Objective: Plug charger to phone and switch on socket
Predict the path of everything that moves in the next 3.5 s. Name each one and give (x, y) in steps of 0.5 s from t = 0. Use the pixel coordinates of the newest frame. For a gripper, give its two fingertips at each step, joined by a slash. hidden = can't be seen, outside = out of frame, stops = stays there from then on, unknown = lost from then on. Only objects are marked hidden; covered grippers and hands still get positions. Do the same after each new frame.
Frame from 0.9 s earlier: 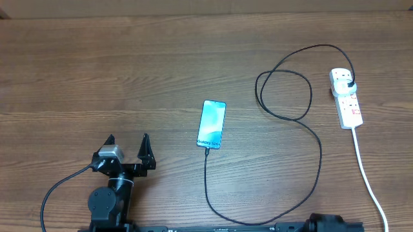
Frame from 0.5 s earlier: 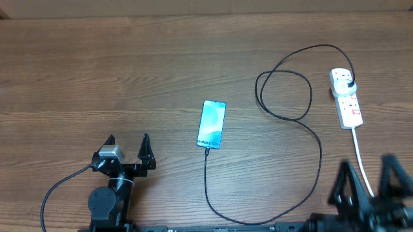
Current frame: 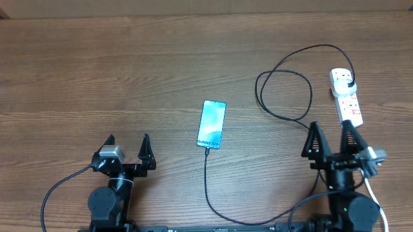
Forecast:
robot's right gripper: (315, 123)/(345, 121) (306, 126)/(333, 128) (304, 127)/(331, 130) (304, 127)/(331, 130) (300, 130)/(335, 128) stops

